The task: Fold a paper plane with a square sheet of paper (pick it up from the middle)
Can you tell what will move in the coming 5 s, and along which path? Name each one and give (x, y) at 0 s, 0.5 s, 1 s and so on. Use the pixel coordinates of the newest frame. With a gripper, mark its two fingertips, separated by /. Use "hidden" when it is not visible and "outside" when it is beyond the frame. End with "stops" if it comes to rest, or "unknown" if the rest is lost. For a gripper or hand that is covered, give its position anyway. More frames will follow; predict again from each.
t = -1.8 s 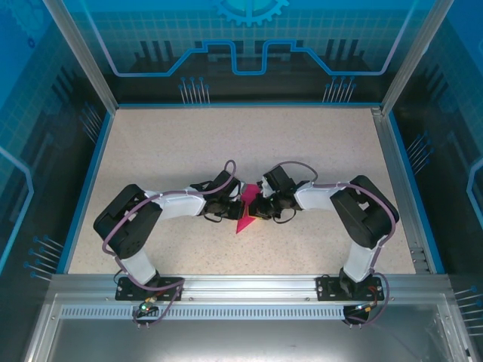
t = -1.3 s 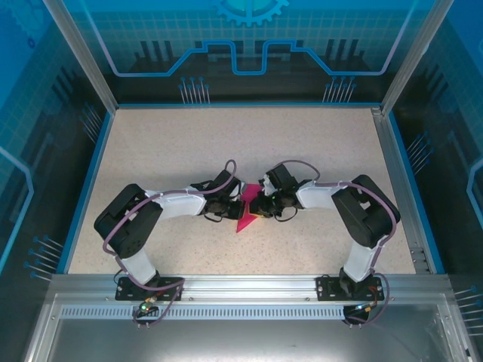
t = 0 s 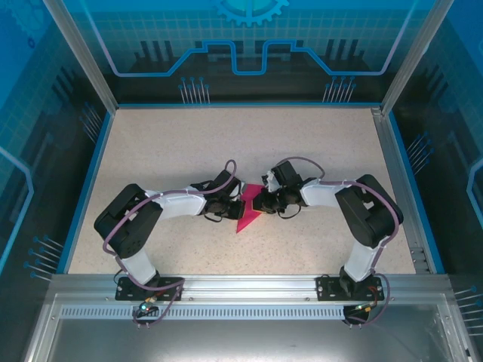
robot's left gripper: (240, 213)/(241, 213) (237, 211)/(242, 212) (245, 207)/(247, 207) (250, 224)/(251, 224) (248, 227)/(249, 227) (247, 227)/(248, 227) (244, 224)/(245, 224) (242, 225)/(244, 225) (239, 228)/(240, 228) (234, 231)/(236, 231) (229, 233)/(232, 233)

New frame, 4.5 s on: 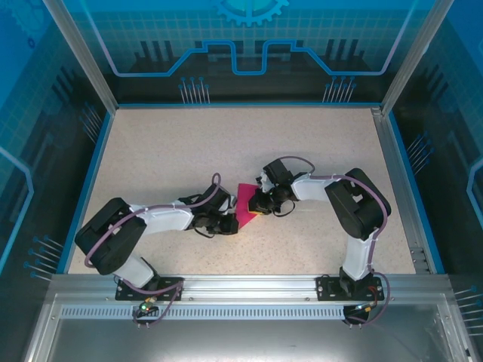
robot's left gripper: (235, 231)/(236, 231) (229, 233)/(232, 233) (242, 221)/(244, 221) (238, 224)/(239, 224) (238, 224)/(239, 224) (238, 224)/(238, 224) (239, 223)/(239, 223) (239, 223)/(239, 223) (239, 223)/(239, 223) (235, 221)/(239, 221) (252, 210)/(254, 209)
robot's right gripper: (250, 211)/(252, 212) (250, 211)/(251, 212) (249, 211)/(251, 212) (250, 208)/(253, 209) (244, 216)/(244, 216) (244, 218)/(245, 218) (252, 207)/(253, 208) (261, 198)/(263, 199) (248, 203)/(249, 203) stops

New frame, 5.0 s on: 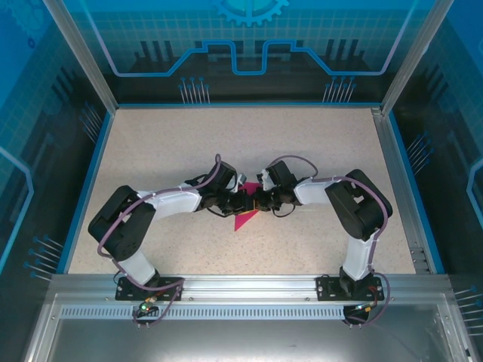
robot's left gripper: (252, 210)/(254, 209) (243, 218)/(244, 218) (249, 215)/(250, 215) (247, 221)/(248, 220) (236, 227)/(237, 227) (230, 225)/(232, 225) (243, 206)/(245, 206) (239, 210)/(240, 210) (239, 210)/(239, 210) (235, 207)/(242, 206) (233, 215)/(246, 217)
robot's right gripper: (249, 206)/(249, 207) (248, 206)/(249, 206) (248, 206)/(249, 206) (248, 206)/(249, 206) (248, 206)/(249, 206) (247, 205)/(249, 206) (258, 195)/(264, 198) (257, 205)/(264, 208) (254, 204)/(260, 206) (252, 204)/(256, 205) (252, 204)/(256, 205)

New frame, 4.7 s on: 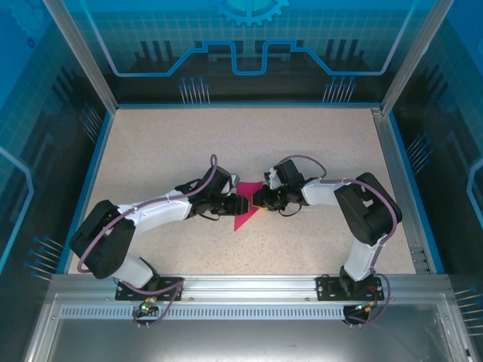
robot's left gripper: (237, 209)/(246, 208) (233, 217)/(246, 221) (238, 217)/(252, 223) (238, 218)/(248, 223) (238, 218)/(244, 220) (237, 216)/(244, 220) (236, 215)/(242, 218) (238, 216)/(239, 216) (240, 219)/(241, 219) (236, 226)/(236, 226) (238, 225)/(238, 225)
robot's right gripper: (252, 204)/(256, 205) (252, 204)/(256, 205) (250, 200)/(255, 202) (249, 200)/(254, 202) (249, 201)/(254, 203) (250, 201)/(253, 202) (250, 199)/(253, 200) (250, 200)/(253, 201) (257, 200)/(263, 202) (261, 204)/(267, 206) (240, 208)/(244, 209)

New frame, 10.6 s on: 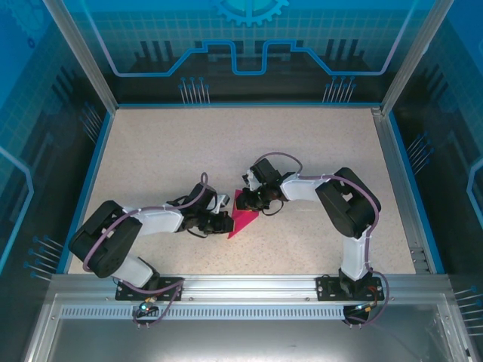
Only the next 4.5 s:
robot's left gripper: (232, 229)/(234, 229) (230, 230)/(231, 230) (229, 231)/(229, 231) (225, 231)/(227, 230) (222, 235)/(222, 235) (218, 231)/(220, 230) (233, 225)/(236, 225) (229, 230)/(231, 229) (228, 231)/(229, 230) (225, 233)/(227, 232)

